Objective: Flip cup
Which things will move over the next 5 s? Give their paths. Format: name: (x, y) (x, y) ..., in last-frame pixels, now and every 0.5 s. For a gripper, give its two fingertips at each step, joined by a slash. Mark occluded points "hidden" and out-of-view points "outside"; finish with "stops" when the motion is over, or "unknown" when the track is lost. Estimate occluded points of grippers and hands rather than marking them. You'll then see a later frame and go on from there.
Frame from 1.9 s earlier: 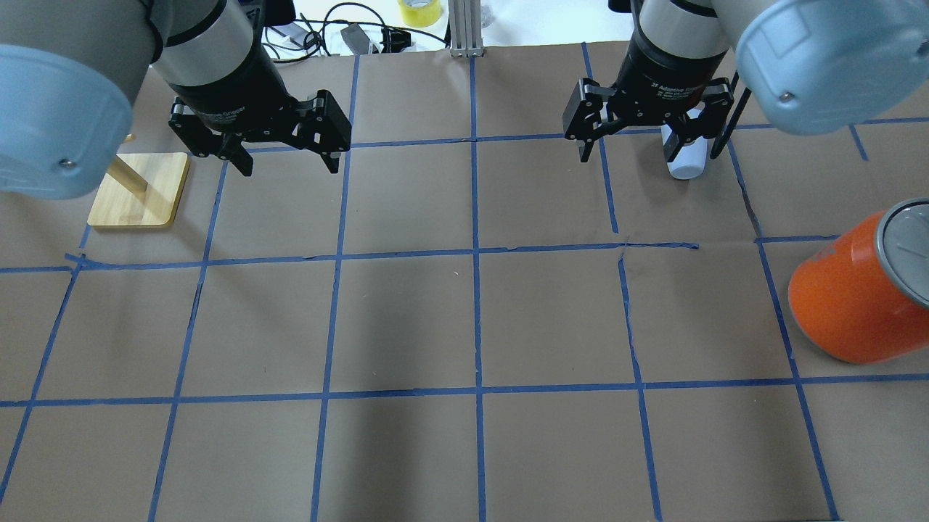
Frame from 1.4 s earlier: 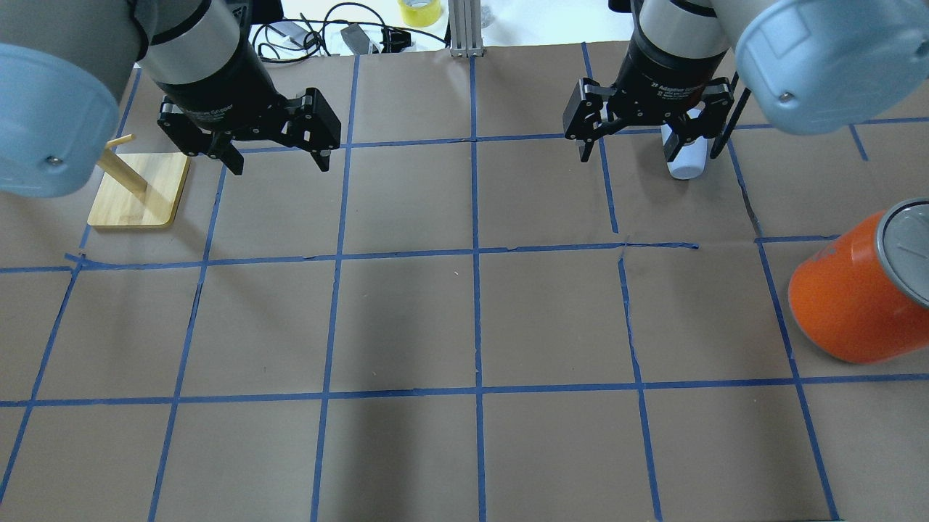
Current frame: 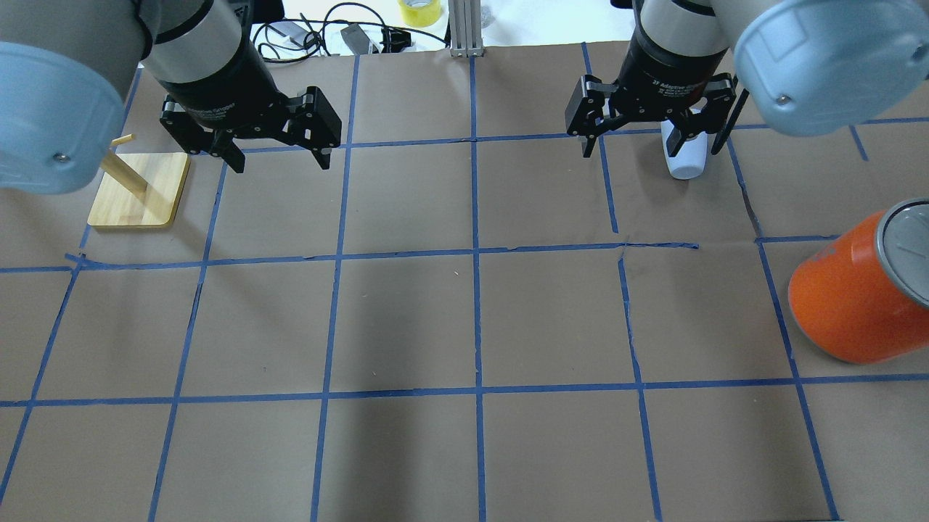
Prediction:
robot's left gripper: (246, 166)/(324, 162) (247, 166)/(325, 162) (252, 173)/(328, 169) (254, 176)/(330, 172) (254, 177)/(330, 173) stops
robot's right gripper: (589, 151)/(666, 151) (637, 125)/(712, 126) (691, 99)/(754, 100) (676, 130)/(729, 128) (669, 142)/(719, 139) (667, 143)/(715, 139) (666, 139)/(715, 136) (665, 135)/(714, 132) (664, 143)/(708, 140) (677, 151)/(692, 150) (668, 141)/(678, 139)

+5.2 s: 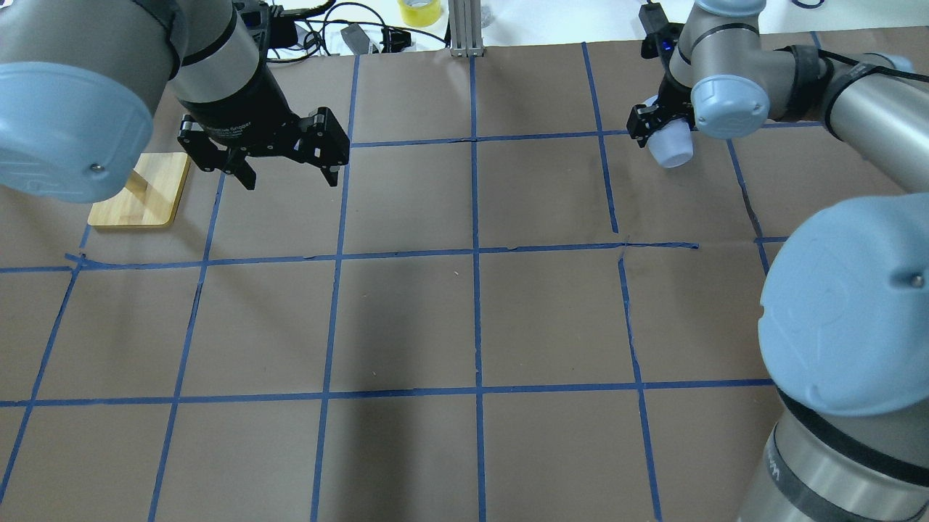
pale blue cup: (663, 135) (602, 144) (510, 185) (499, 192) (491, 195) (478, 201) (466, 206) (455, 215) (445, 222) (438, 227) (431, 233)
robot's left gripper: (256, 183)/(331, 179) (256, 183)/(331, 179) (260, 190)/(334, 186) (263, 197)/(337, 193) (263, 198)/(337, 194) stops
robot's right gripper: (645, 140)/(655, 137) (560, 165)/(567, 160) (503, 196)/(508, 188) (498, 205)/(502, 197) (488, 209)/(490, 200) (472, 218)/(474, 209) (462, 217)/(462, 208) (449, 228)/(448, 219) (441, 233)/(441, 224) (435, 239)/(435, 230) (427, 252)/(429, 228)

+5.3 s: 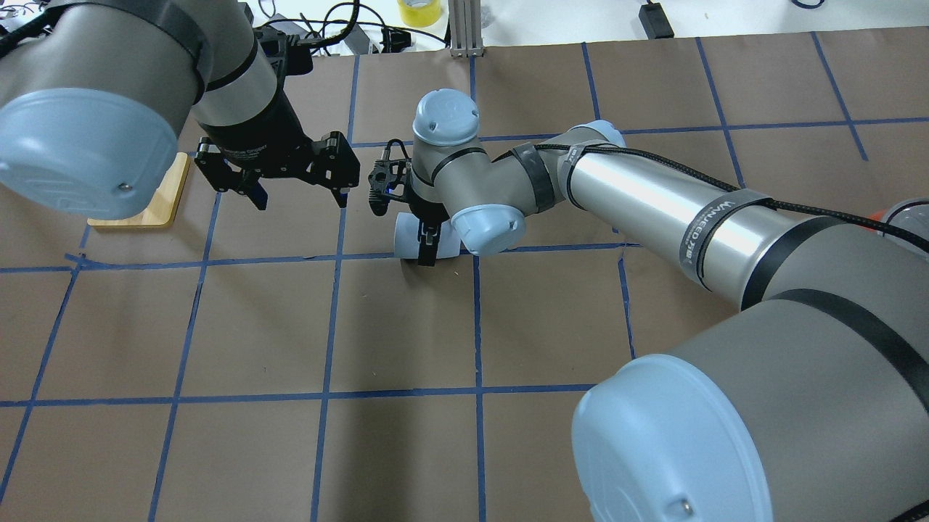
robot's left gripper: (268, 204)/(341, 200) (268, 203)/(341, 200) (268, 202)/(341, 200) (273, 186)/(343, 188) (288, 176)/(350, 177) (311, 170)/(364, 168) (342, 175)/(389, 170) (350, 186)/(388, 182) (371, 219)/(403, 209) (387, 238)/(417, 220) (399, 241)/(426, 220)
robot's right gripper: (426, 258)/(430, 216) (441, 235)/(448, 191) (461, 209)/(471, 165) (528, 169)/(543, 130) (611, 150)/(647, 112) (636, 135)/(698, 112) (652, 123)/(726, 113) (646, 121)/(722, 115) (645, 122)/(720, 116) (643, 124)/(718, 118) (633, 134)/(707, 127)

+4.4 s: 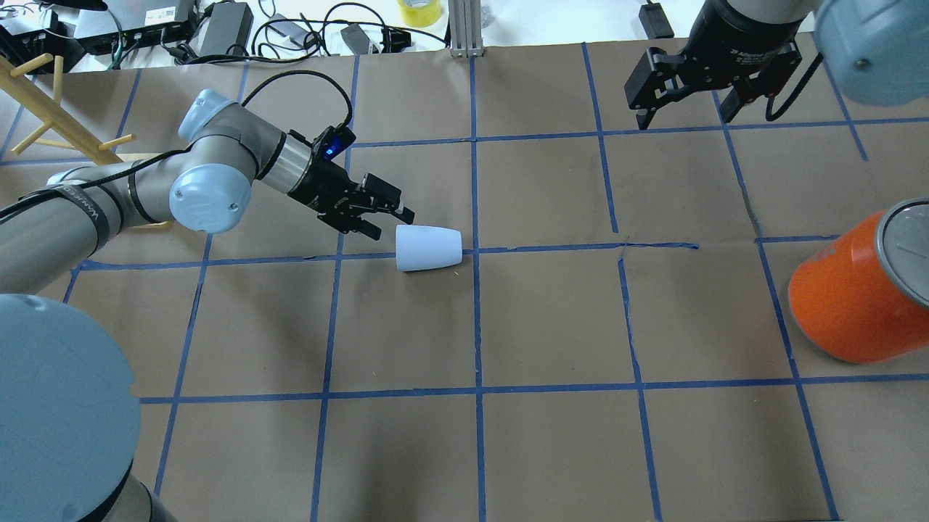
pale blue cup: (428, 248) (428, 248) (428, 248) (428, 248) (427, 246) (418, 233) (409, 221) (392, 205) (321, 167) (263, 152) (247, 162)
robot's left gripper: (383, 236)/(414, 220) (397, 239)/(424, 219) (408, 248)/(432, 226) (417, 249)/(438, 227) (428, 245)/(444, 226) (437, 238)/(442, 232) (438, 229)/(439, 228) (402, 199)/(404, 198) (335, 156)/(337, 156) (278, 154)/(281, 155) (256, 167)/(259, 168)
robot's right gripper: (643, 123)/(718, 117) (637, 131)/(711, 124) (628, 138)/(702, 130) stops

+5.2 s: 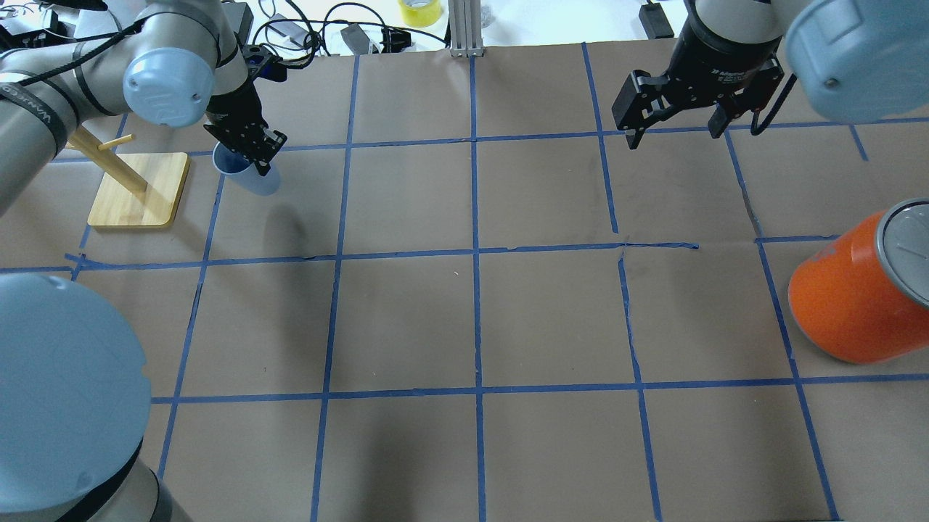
pale blue cup: (245, 167) (252, 178) (254, 183) (258, 183) stops
robot's left gripper: (259, 169)/(262, 170) (266, 180)/(268, 181) (270, 185)/(272, 186) (272, 187)/(275, 188) (263, 182)/(283, 188) (232, 141)/(277, 155) (205, 124)/(273, 131) (210, 159)/(291, 153) (221, 157)/(301, 146) (243, 162)/(322, 152) (254, 183)/(332, 172)
robot's right gripper: (634, 142)/(708, 132) (634, 142)/(708, 132) (634, 143)/(708, 134) (634, 143)/(708, 134) (634, 143)/(708, 134) (634, 143)/(708, 134) (634, 143)/(709, 134) (633, 141)/(708, 133) (618, 141)/(691, 133) (607, 142)/(680, 134) (607, 141)/(680, 133)

